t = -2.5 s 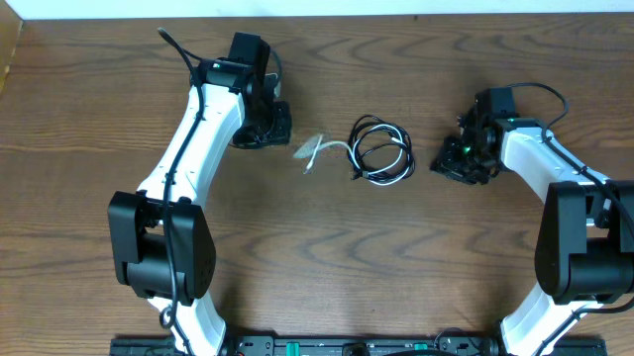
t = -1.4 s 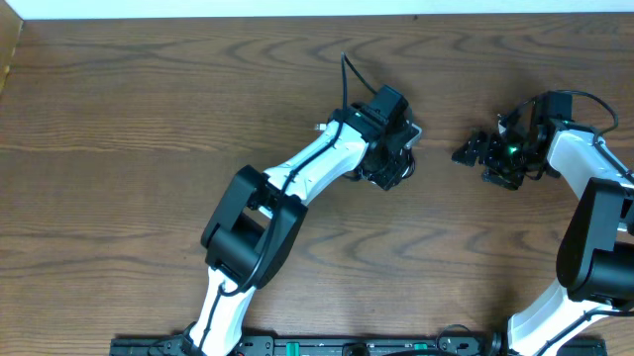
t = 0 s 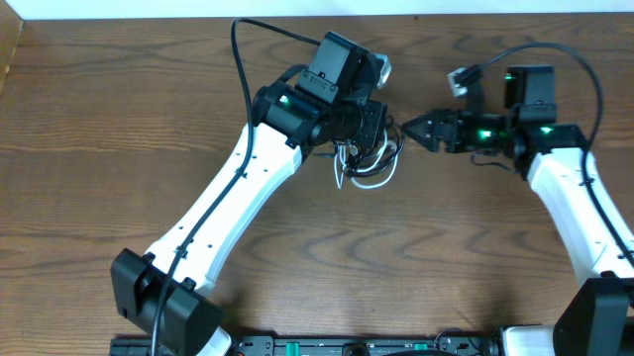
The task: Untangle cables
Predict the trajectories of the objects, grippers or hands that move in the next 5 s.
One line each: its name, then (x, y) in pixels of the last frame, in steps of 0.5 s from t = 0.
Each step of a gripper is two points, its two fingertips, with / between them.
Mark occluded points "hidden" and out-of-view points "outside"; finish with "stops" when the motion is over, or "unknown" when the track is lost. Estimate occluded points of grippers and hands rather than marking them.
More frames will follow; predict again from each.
white cable: (365, 164) (360, 173) (360, 174) (368, 176) (397, 168) (401, 160) (362, 154) (355, 153) (355, 153) (341, 155) (321, 159)
black USB cable: (372, 146) (367, 154) (368, 153) (378, 148) (432, 155) (423, 151) (376, 151) (367, 151) (367, 151) (355, 139) (341, 113)
black charging cable: (369, 153) (361, 163) (364, 163) (384, 159) (414, 154) (405, 155) (361, 172) (353, 176) (353, 176) (344, 174) (329, 172)
robot's left gripper: (380, 125)/(381, 125) (379, 125)/(381, 126) (376, 124)/(378, 124) (258, 100)/(260, 100) (190, 100)/(192, 100) (253, 103)/(272, 101) (298, 96)/(325, 98) (325, 130)/(349, 131) (327, 153)/(345, 151) (339, 154)/(341, 153) (357, 66)/(359, 67)
robot's right gripper: (402, 128)/(420, 129) (400, 151)/(417, 159) (389, 161)/(401, 166) (436, 175)/(436, 175) (490, 141)/(490, 141) (434, 90)/(434, 90) (435, 61)/(435, 61) (455, 94)/(475, 101) (463, 99)/(486, 106) (460, 108)/(484, 115) (446, 104)/(471, 110)

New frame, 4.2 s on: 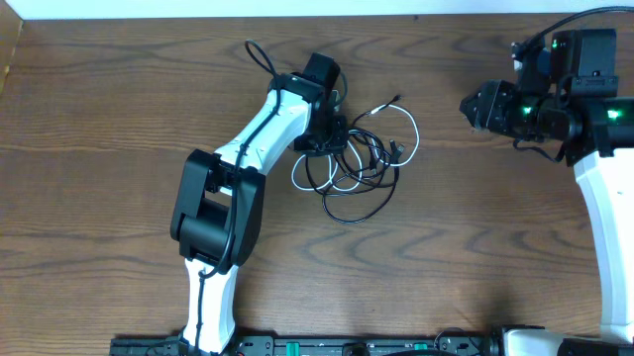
white cable: (355, 153) (332, 156) (316, 162) (311, 165) (310, 167) (311, 169) (312, 169) (312, 169) (311, 172) stops
black USB cable: (367, 151) (347, 132) (345, 92) (340, 61) (321, 54) (313, 58) (315, 59) (315, 59) (320, 64) (327, 77) (345, 100)
black charging cable: (353, 176) (339, 173) (321, 172) (312, 171) (311, 171) (313, 172) stops
robot's left gripper: (331, 153)/(343, 152) (346, 122)/(348, 122) (359, 42)/(361, 42) outside outside outside outside outside outside (273, 14)/(275, 13) (333, 19)/(335, 20)
robot's right gripper: (462, 105)/(485, 112) (456, 107)/(481, 114) (439, 106)/(463, 111) (405, 111)/(428, 114) (387, 115)/(411, 116) (370, 120)/(398, 110) (363, 121)/(376, 110) (374, 119)/(375, 106) (383, 117)/(383, 117) (420, 136)/(420, 136) (395, 104)/(433, 94)

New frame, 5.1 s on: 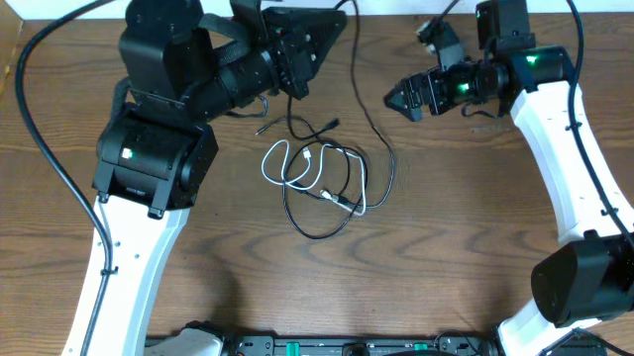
white cable: (315, 175) (317, 177) (350, 166) (382, 155) (442, 152) (467, 153) stops
black USB cable: (349, 105) (359, 115) (457, 97) (555, 79) (562, 118) (580, 169) (626, 107) (612, 59) (590, 97) stops
black charging cable: (316, 175) (316, 175) (357, 167) (398, 158) (452, 152) (474, 150) stops
robot's left gripper: (343, 15)/(344, 16) (356, 12)/(358, 12) (319, 41)/(327, 40) (296, 39)/(328, 36) (291, 65)/(323, 64) (296, 67)/(327, 67) (296, 67)/(327, 67) (296, 67)/(327, 67) (327, 77)/(357, 79) (404, 119)/(431, 127) (438, 142)/(459, 156)
robot's right gripper: (385, 100)/(419, 83) (373, 96)/(379, 86) (442, 60)/(442, 60) outside (591, 52)/(591, 52) outside outside outside outside outside (609, 73)/outside

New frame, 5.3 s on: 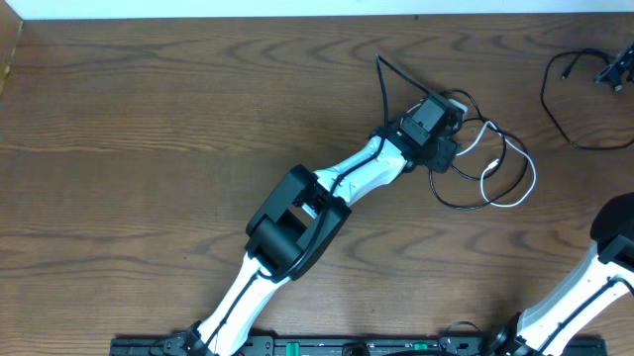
white cable: (471, 155) (451, 150) (400, 143) (377, 141) (377, 141) (377, 141) (377, 141) (378, 141) (365, 138) (318, 128) (344, 137)
black charging cable: (474, 150) (449, 144) (392, 136) (369, 134) (369, 134) (369, 134) (369, 134) (365, 134) (354, 124) (325, 76) (325, 58)
robot's left gripper: (434, 140)/(455, 152) (382, 137)/(401, 145) (310, 135)/(328, 139) (332, 107)/(343, 111) (310, 150)/(332, 152) (320, 114)/(344, 127) (302, 114)/(324, 126) (321, 126)/(323, 126) (325, 100)/(327, 100) (331, 11)/(333, 11) outside
robot's right gripper: (600, 77)/outside (585, 74)/(628, 107) (540, 75)/(584, 101) (494, 80)/(538, 98) (487, 81)/(532, 96) (486, 87)/(532, 100) (486, 89)/(532, 102) (485, 90)/(531, 103) (460, 92)/(504, 101) (443, 84)/(480, 92) (416, 81)/(449, 81)

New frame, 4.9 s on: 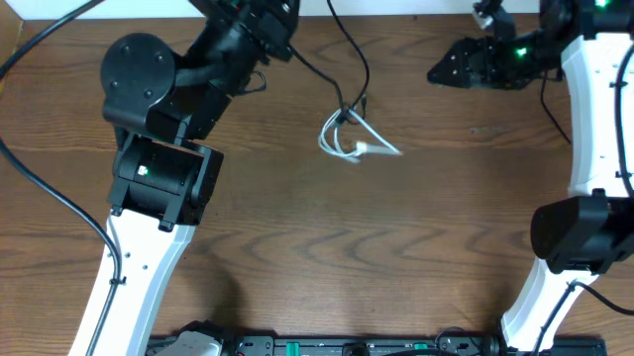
white cable: (352, 137) (319, 138) (313, 142) (344, 154) (376, 165) (393, 173) (401, 175) stops
black charging cable: (333, 57) (303, 62) (302, 67) (247, 83) (192, 99) (180, 89) (218, 101) (216, 118) (237, 119) (347, 69) (480, 35)
robot's left gripper: outside outside outside outside outside outside outside (191, 1)/outside (192, 1)/outside (200, 46)/(201, 11) (187, 80)/(207, 57)
robot's right gripper: (426, 78)/(460, 80) (379, 115)/(398, 101) (328, 145)/(335, 129) (405, 101)/(405, 101) (448, 129)/(448, 129) (388, 116)/(421, 117) (370, 74)/(394, 61) (306, 109)/(300, 71) (227, 100)/(227, 100) (289, 29)/(289, 29) outside

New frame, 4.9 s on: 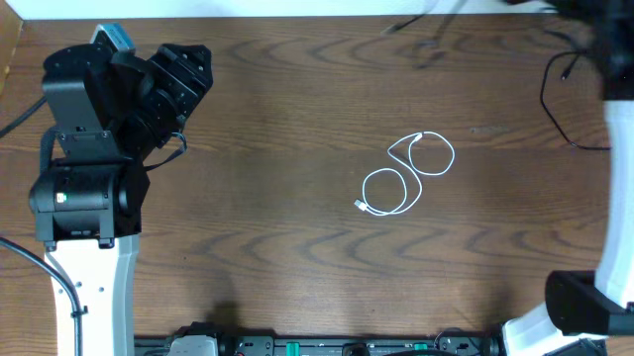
white cable: (404, 175) (404, 175) (404, 175) (404, 175) (404, 175) (404, 175) (397, 169) (389, 161) (380, 153) (357, 143) (331, 133)
black charging cable: (451, 20) (570, 104) (617, 173) (619, 187) (614, 184) stops
robot's left gripper: (188, 79)/(207, 52) (193, 87)/(214, 67) (225, 83)/(250, 70) (261, 88)/(289, 80) (283, 90)/(312, 84) (322, 106)/(349, 107) (381, 153)/(413, 159) (397, 163)/(415, 160) (391, 125)/(392, 124) (356, 67)/(357, 66) (319, 62)/(320, 60)
robot's right gripper: outside outside outside outside outside outside (620, 49)/outside (615, 53)/outside (574, 56)/(608, 86) (464, 57)/(484, 51) (388, 89)/(397, 71)

